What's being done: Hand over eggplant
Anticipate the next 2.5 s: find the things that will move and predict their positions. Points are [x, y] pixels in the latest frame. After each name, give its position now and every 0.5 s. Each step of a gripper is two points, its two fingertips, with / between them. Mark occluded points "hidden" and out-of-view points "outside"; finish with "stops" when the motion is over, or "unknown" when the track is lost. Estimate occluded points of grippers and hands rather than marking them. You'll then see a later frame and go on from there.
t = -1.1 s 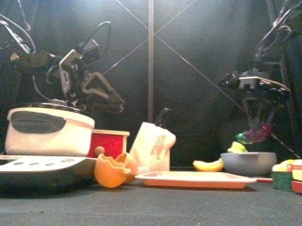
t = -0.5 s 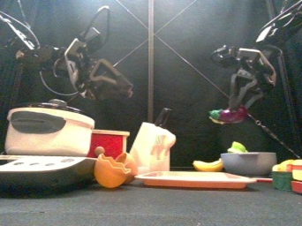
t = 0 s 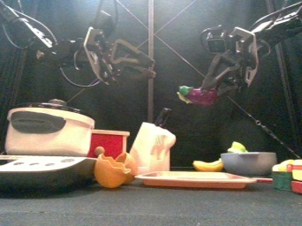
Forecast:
purple toy eggplant: [199, 96] [193, 96] [188, 97] [184, 97] stops
left gripper: [154, 63]/[154, 75] [163, 71]/[161, 85] [172, 79]/[167, 96] [179, 87]/[173, 104] [178, 91]/[174, 102] [178, 92]/[175, 101]
right gripper: [204, 92]/[214, 94] [200, 92]/[209, 95] [195, 93]/[205, 95] [192, 93]/[201, 95] stops

